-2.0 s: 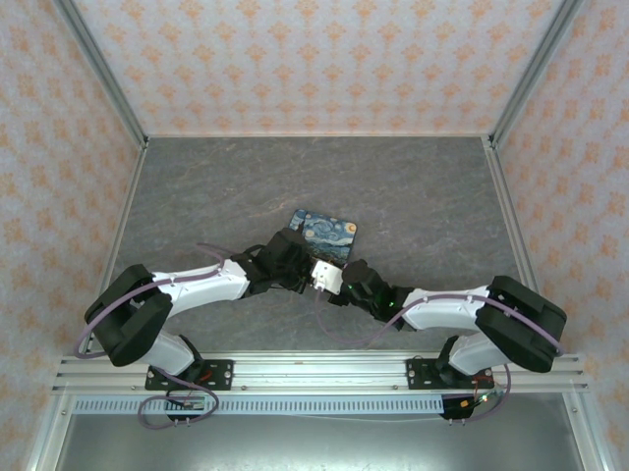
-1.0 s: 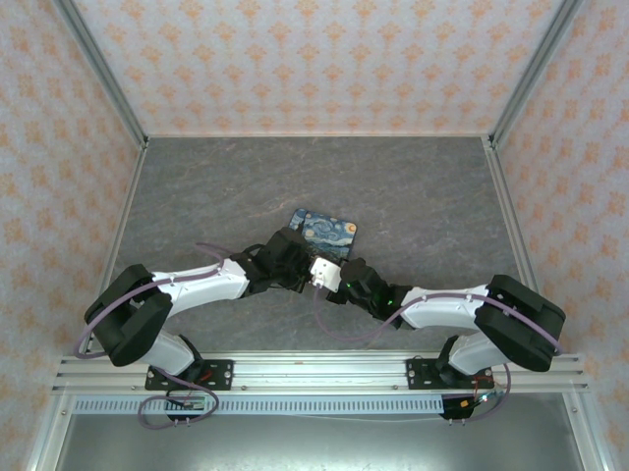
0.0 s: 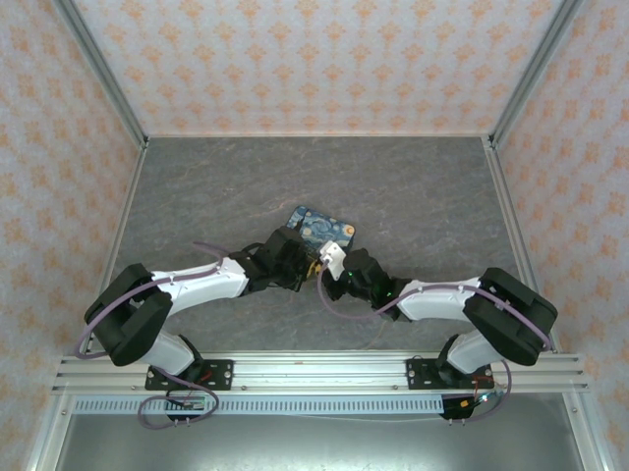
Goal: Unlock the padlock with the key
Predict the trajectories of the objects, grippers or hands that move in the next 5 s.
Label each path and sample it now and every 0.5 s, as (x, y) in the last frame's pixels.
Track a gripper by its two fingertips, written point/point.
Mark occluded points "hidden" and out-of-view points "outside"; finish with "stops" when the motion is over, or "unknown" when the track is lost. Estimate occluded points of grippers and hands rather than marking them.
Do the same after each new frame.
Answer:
blue Starry Night tin box: (316, 237) (316, 237) (315, 237) (314, 237) (314, 237) (314, 237) (313, 238) (311, 240) (301, 243) (287, 248) (281, 249)
robot's left gripper: (311, 267)/(312, 266) (311, 266)/(311, 266) (310, 268)/(311, 264) (303, 273)/(308, 257) (257, 258)/(271, 228) (255, 226)/(280, 207) (277, 228)/(297, 218) (275, 235)/(292, 226) (262, 254)/(277, 242) (256, 274)/(270, 260) (252, 277)/(267, 262)

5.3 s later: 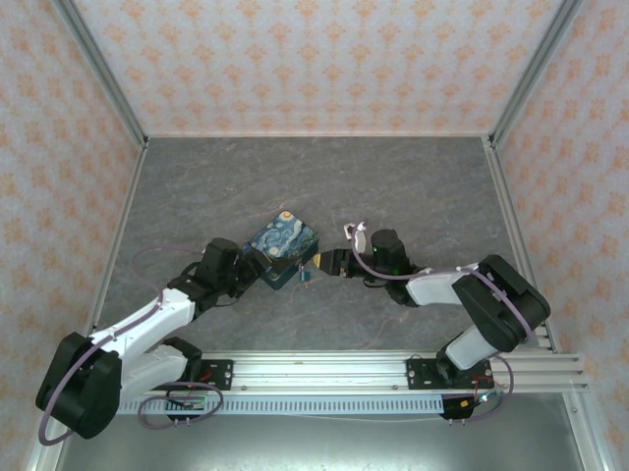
small blue padlock: (305, 274) (305, 274) (305, 275) (300, 276) (301, 278) (301, 278) (301, 278) (305, 270) (312, 265) (322, 267) (334, 284)
small silver key: (306, 285) (306, 285) (304, 285) (298, 286) (297, 288) (297, 288) (297, 288) (301, 280) (308, 275) (319, 277) (331, 294)
robot's left gripper: (250, 278)/(266, 263) (249, 278)/(264, 263) (250, 277)/(265, 262) (250, 276)/(266, 261) (250, 276)/(266, 261) (250, 276)/(266, 260) (250, 276)/(266, 260) (250, 276)/(266, 260) (247, 278)/(265, 261) (233, 263)/(258, 246) (220, 255)/(248, 242)
robot's right gripper: (316, 259)/(326, 258) (303, 259)/(314, 261) (294, 262)/(305, 264) (292, 266)/(300, 267) (297, 270)/(303, 271) (301, 272)/(303, 272) (304, 271)/(305, 271) (309, 265)/(309, 265) (316, 259)/(316, 259) (327, 255)/(328, 255) (346, 270)/(346, 270)

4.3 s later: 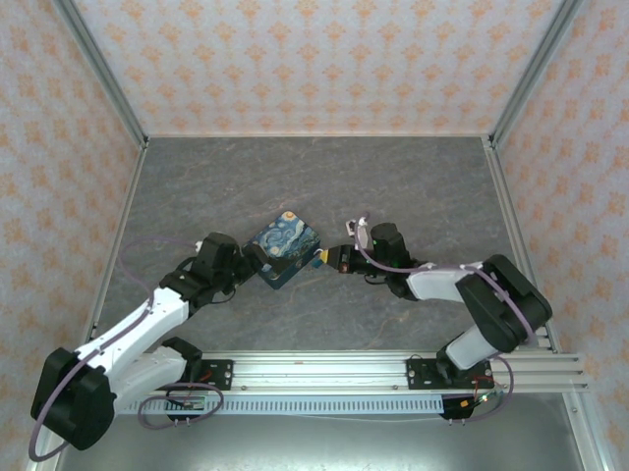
small blue padlock: (317, 260) (329, 277) (341, 294) (350, 306) stops
small silver key: (313, 270) (326, 287) (339, 304) (348, 316) stops
robot's left gripper: (240, 274)/(262, 256) (223, 255)/(250, 241) (219, 255)/(247, 242) (218, 255)/(247, 242) (219, 256)/(249, 243) (217, 254)/(247, 242) (194, 236)/(230, 227) (176, 234)/(215, 226) (183, 227)/(220, 224) (192, 219)/(226, 217) (189, 216)/(223, 214)
robot's right gripper: (323, 255)/(323, 255) (335, 256)/(335, 256) (354, 291)/(354, 291) (350, 297)/(351, 297) (343, 290)/(351, 291) (358, 258)/(373, 258) (390, 246)/(426, 246) (426, 233)/(462, 240) (422, 227)/(455, 233) (425, 208)/(458, 215) (423, 212)/(455, 219)

